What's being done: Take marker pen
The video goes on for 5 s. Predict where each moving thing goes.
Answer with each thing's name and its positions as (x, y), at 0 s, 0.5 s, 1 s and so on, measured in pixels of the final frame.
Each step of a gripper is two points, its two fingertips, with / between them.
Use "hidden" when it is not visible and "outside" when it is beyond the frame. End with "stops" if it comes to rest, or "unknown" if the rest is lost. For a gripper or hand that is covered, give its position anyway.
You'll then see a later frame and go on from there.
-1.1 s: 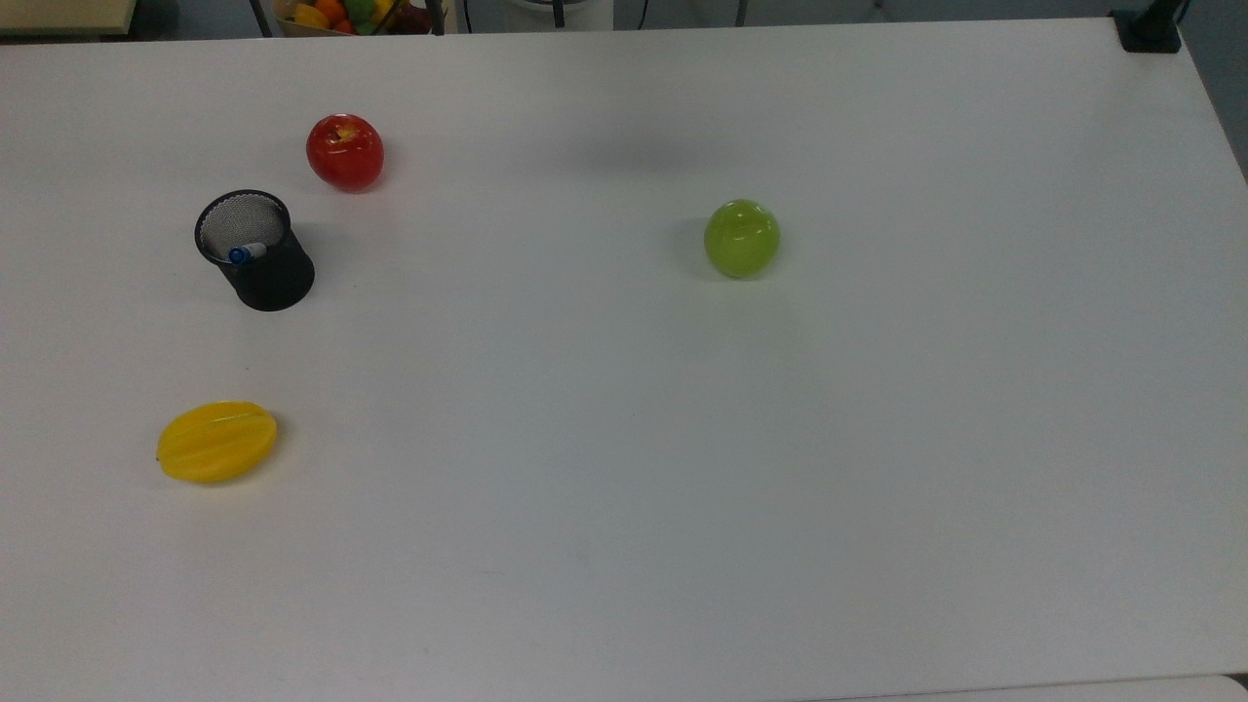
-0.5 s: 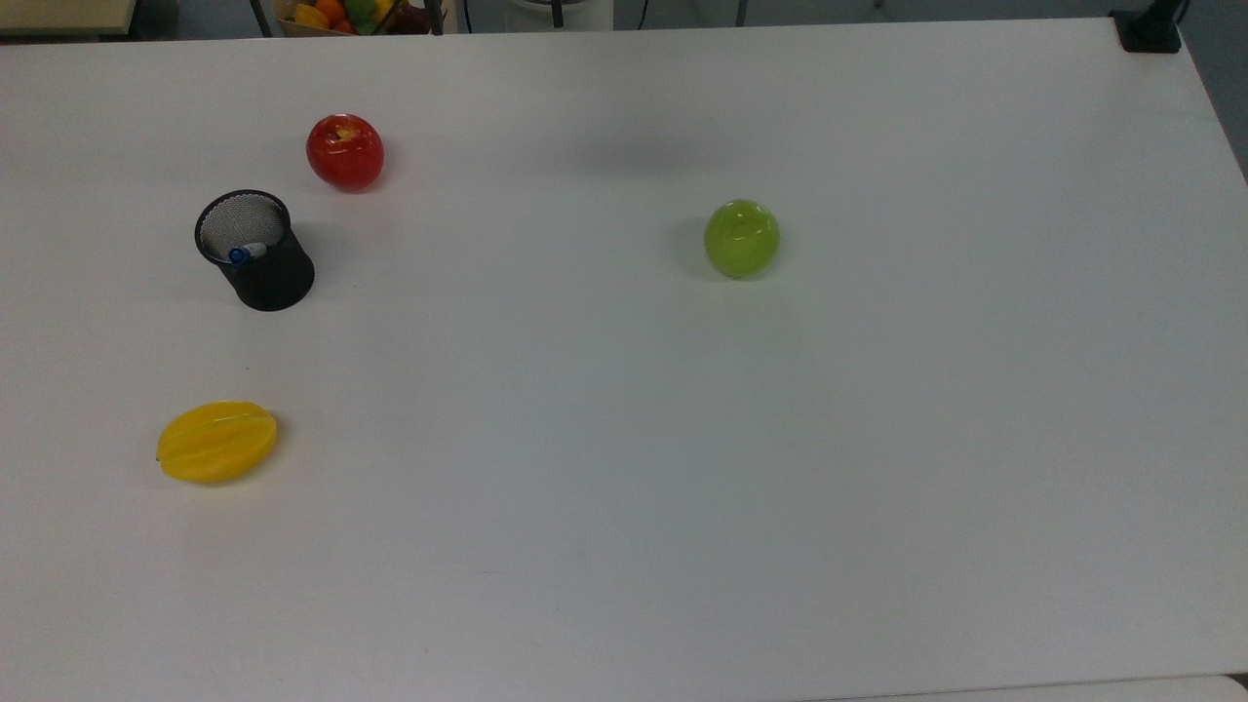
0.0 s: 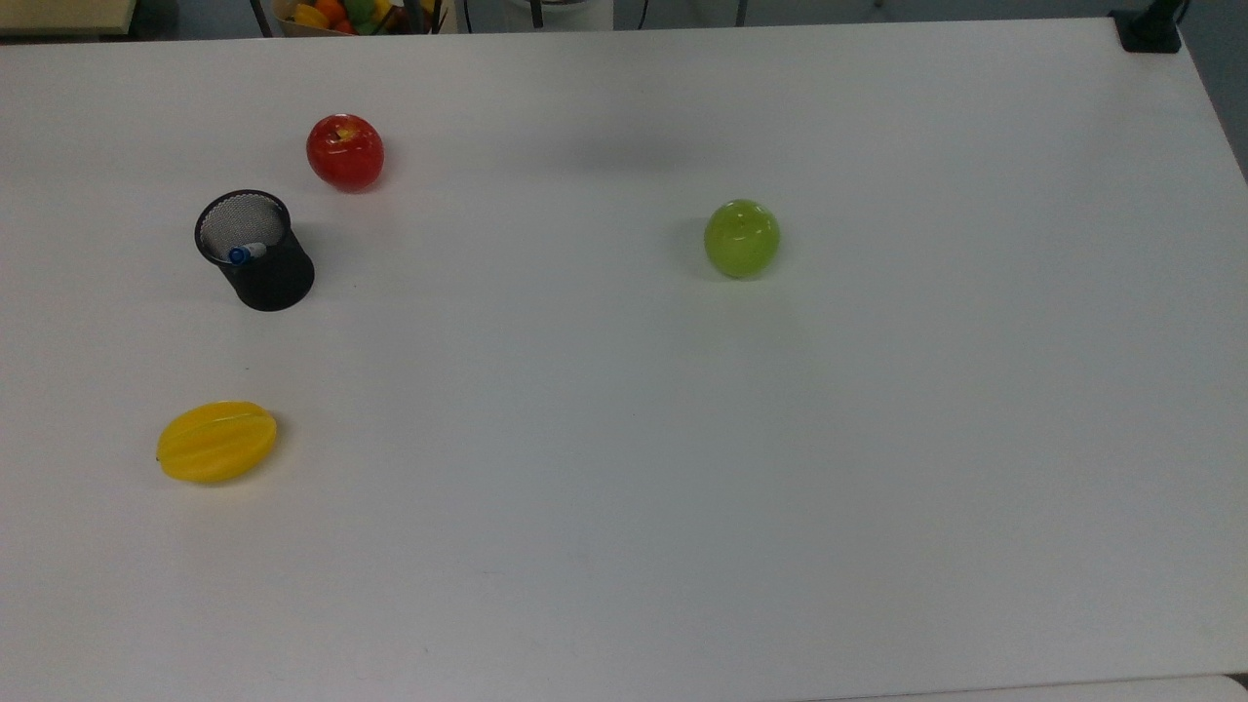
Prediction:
blue and white marker pen: (257, 253) (257, 253) (257, 253) (257, 253) (257, 253) (257, 253) (257, 253) (257, 253) (256, 253) (244, 245) (212, 218)
gripper: (423, 29)/(532, 24) (367, 32)/(478, 33) (275, 52)/(389, 63) (192, 95)/(302, 116) (176, 167)/(274, 193) (200, 209)/(278, 229) (209, 252)/(274, 267) (221, 257)/(261, 266) (230, 260)/(248, 264) (220, 255)/(239, 259) (147, 196)/(167, 202)

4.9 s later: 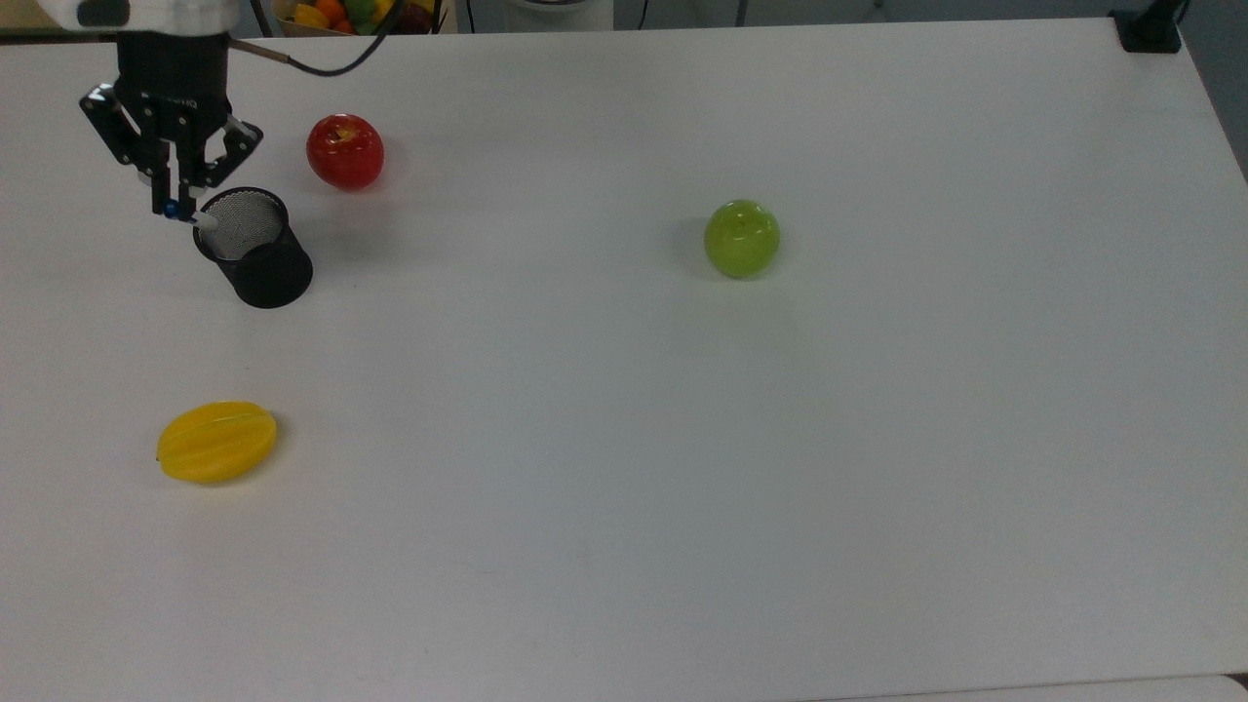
blue and white marker pen: (211, 222) (218, 195) (343, 196) (521, 196) (636, 200) (680, 208) (693, 222) (697, 245) (685, 255) stops
gripper: (164, 213)/(183, 218) (116, 140)/(137, 148) (312, 183)/(332, 188) (507, 194)/(526, 198) (631, 223)/(649, 225) (685, 247)/(702, 248) (693, 267)/(709, 267) (707, 292)/(724, 292) (678, 289)/(758, 288) (673, 274)/(761, 273) (623, 146)/(721, 151)

